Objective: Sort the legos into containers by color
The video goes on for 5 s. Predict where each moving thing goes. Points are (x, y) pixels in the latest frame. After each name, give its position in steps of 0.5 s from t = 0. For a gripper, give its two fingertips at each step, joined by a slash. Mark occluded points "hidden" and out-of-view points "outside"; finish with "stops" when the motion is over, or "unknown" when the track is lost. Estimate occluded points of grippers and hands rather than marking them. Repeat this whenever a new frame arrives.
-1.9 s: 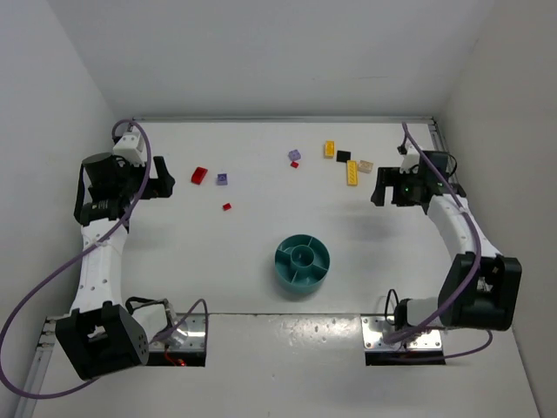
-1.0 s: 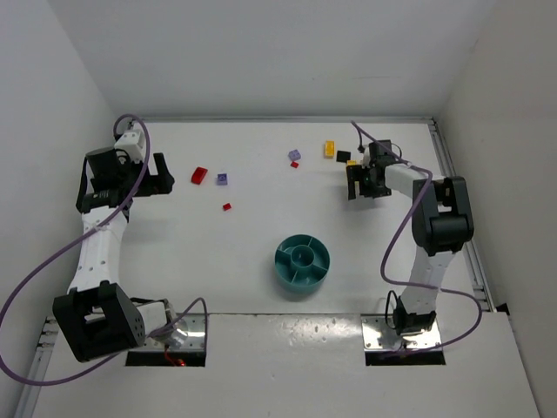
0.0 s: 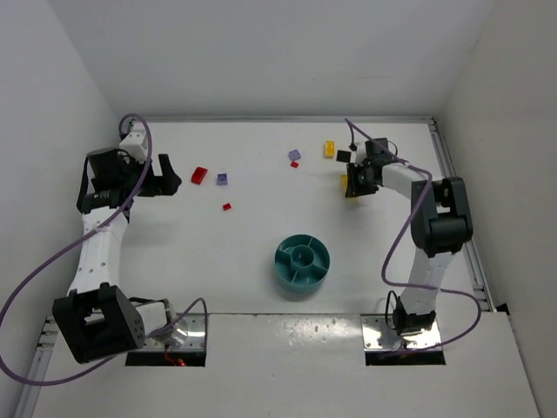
long yellow lego plate: (347, 186) (285, 177) (265, 190) (264, 192) (263, 192) (273, 204) (283, 226) (297, 235) (298, 241) (299, 243) (301, 249)
robot's left gripper: (153, 178)/(181, 180) (225, 159)/(242, 167) (249, 181)/(257, 182) (254, 192)/(257, 191) (256, 191)/(257, 191) (255, 190)/(257, 193) (274, 218)/(275, 222) (291, 229)/(292, 234) (293, 235)/(294, 240) (294, 238)/(295, 243) (298, 244)/(299, 249)
robot's right gripper: (348, 195)/(355, 194) (295, 189)/(299, 183) (274, 201)/(277, 195) (273, 204)/(276, 197) (269, 212)/(279, 193) (311, 226)/(330, 210) (342, 192)/(366, 193) (344, 186)/(367, 188) (342, 189)/(365, 191) stops

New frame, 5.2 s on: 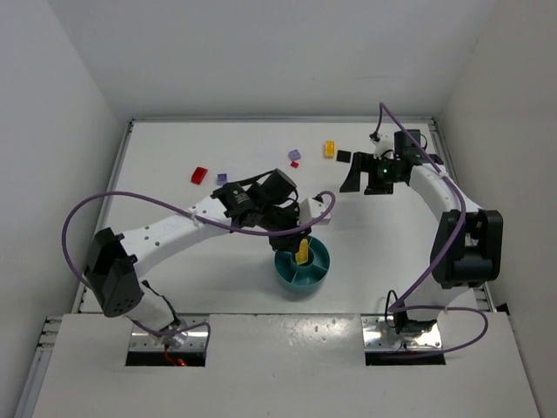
short yellow lego brick: (329, 149) (329, 149) (329, 149) (329, 149) (329, 149) (329, 149) (329, 149) hidden (313, 178) (298, 203) (287, 216)
robot's left gripper: (298, 246)/(299, 251) (298, 248)/(299, 253) (296, 238)/(298, 253) (260, 156)/(278, 180) (216, 149)/(241, 165) (215, 153)/(239, 167) (212, 156)/(237, 169) (213, 162)/(237, 174) (233, 175)/(249, 189) (256, 191)/(265, 205) (263, 201)/(269, 212)
robot's right gripper: (341, 190)/(364, 192) (341, 190)/(364, 192) (342, 190)/(364, 192) (336, 153)/(359, 153) (312, 158)/(337, 154) (319, 155)/(341, 153) (322, 156)/(335, 154) (327, 171)/(336, 170) (315, 189)/(320, 184) (302, 218)/(302, 213) (293, 226)/(292, 221)

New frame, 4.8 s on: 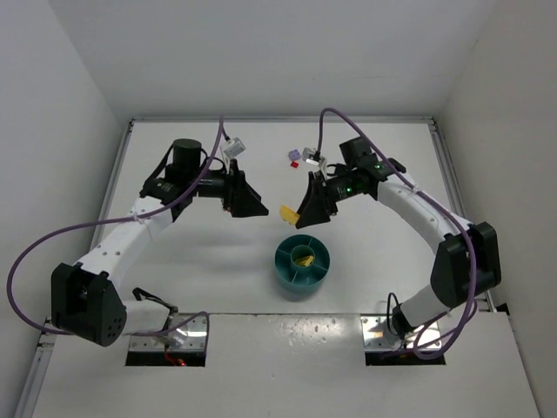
short yellow lego brick: (290, 215) (281, 218) (276, 220) (273, 226) (274, 231) (280, 219) (295, 240) hidden hidden hidden (303, 253)
robot's left gripper: (262, 199)/(269, 211) (265, 203)/(270, 214) (268, 212)/(270, 221) (269, 216)/(269, 220) (267, 219)/(268, 224) (276, 209)/(277, 220) (296, 237)/(292, 249) (303, 245)/(297, 256) (305, 247)/(299, 257) (311, 236)/(298, 259) (272, 145)/(280, 176)
robot's right gripper: (295, 224)/(294, 219) (287, 227)/(286, 222) (283, 229)/(281, 224) (279, 234)/(277, 229) (281, 235)/(280, 222) (317, 218)/(331, 204) (343, 200)/(364, 192) (348, 195)/(370, 190) stops

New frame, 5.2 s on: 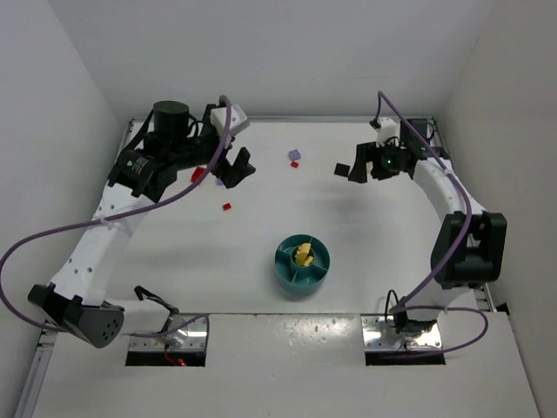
tan lego brick: hidden (366, 166) hidden (366, 166) (349, 176) (316, 197) (289, 226) (284, 237) (284, 242) hidden hidden
robot's left gripper: (237, 140)/(256, 169) (221, 155)/(242, 176) (222, 158)/(241, 177) (222, 161)/(242, 179) (222, 170)/(241, 187) (224, 175)/(242, 191) (223, 175)/(241, 192) (222, 177)/(240, 195) (222, 177)/(240, 195) (222, 177)/(240, 194) (214, 174)/(235, 190)
robot's right gripper: (349, 178)/(370, 173) (359, 164)/(374, 151) (362, 170)/(374, 155) (362, 176)/(369, 166) (360, 192)/(364, 187) (318, 206)/(319, 200) (292, 233)/(292, 227) (287, 245)/(287, 239) (289, 247)/(290, 238) (289, 235)/(291, 224) (322, 180)/(337, 168)

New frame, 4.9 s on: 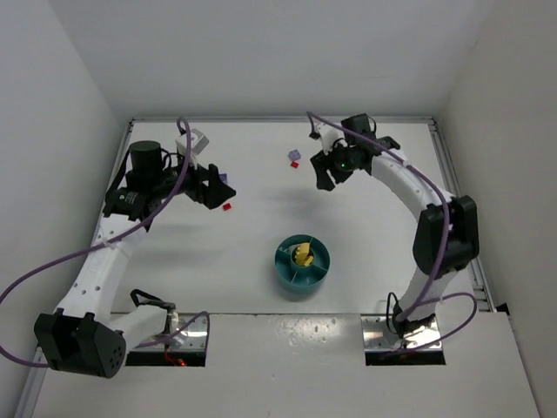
black square lego plate: hidden (342, 170) (342, 170) (342, 170) (342, 170) (344, 172) hidden (346, 181) stops
robot's left gripper: (214, 175)/(235, 191) (211, 172)/(233, 188) (210, 173)/(231, 188) (208, 176)/(229, 190) (206, 177)/(227, 191) (206, 180)/(227, 193) (207, 182)/(227, 196) (207, 182)/(227, 196) (207, 186)/(227, 200) stops
robot's right gripper: (318, 186)/(331, 175) (331, 160)/(344, 144) (338, 177)/(346, 161) (338, 179)/(345, 163) (339, 178)/(344, 168) (343, 184)/(345, 180) (340, 196)/(346, 186) (346, 179)/(353, 160) (352, 190)/(357, 172) (346, 191)/(350, 173) (346, 192)/(349, 177)

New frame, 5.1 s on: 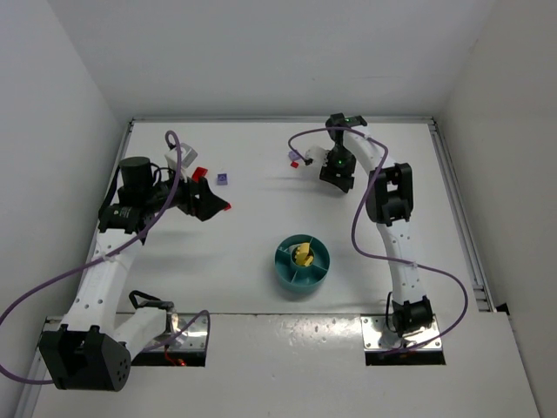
black square lego plate: (346, 181) (346, 182) (343, 185) (338, 196) (337, 216) (334, 245) (329, 255) (322, 254) (319, 253) (319, 253) hidden
robot's left gripper: (207, 188)/(227, 202) (206, 188)/(227, 202) (206, 189)/(227, 203) (206, 189)/(227, 203) (207, 190)/(227, 204) (207, 191)/(227, 205) (207, 193)/(227, 206) (207, 193)/(226, 206) (206, 193)/(226, 206) (206, 193)/(226, 206) (186, 189)/(213, 198)
robot's right gripper: (345, 192)/(348, 177) (345, 192)/(349, 176) (344, 190)/(347, 180) (336, 206)/(340, 196) (338, 221)/(342, 209) (335, 255)/(334, 243) (331, 263)/(328, 252) (325, 263)/(321, 253) (323, 260)/(319, 248) (322, 255)/(317, 240) (326, 228)/(331, 211)

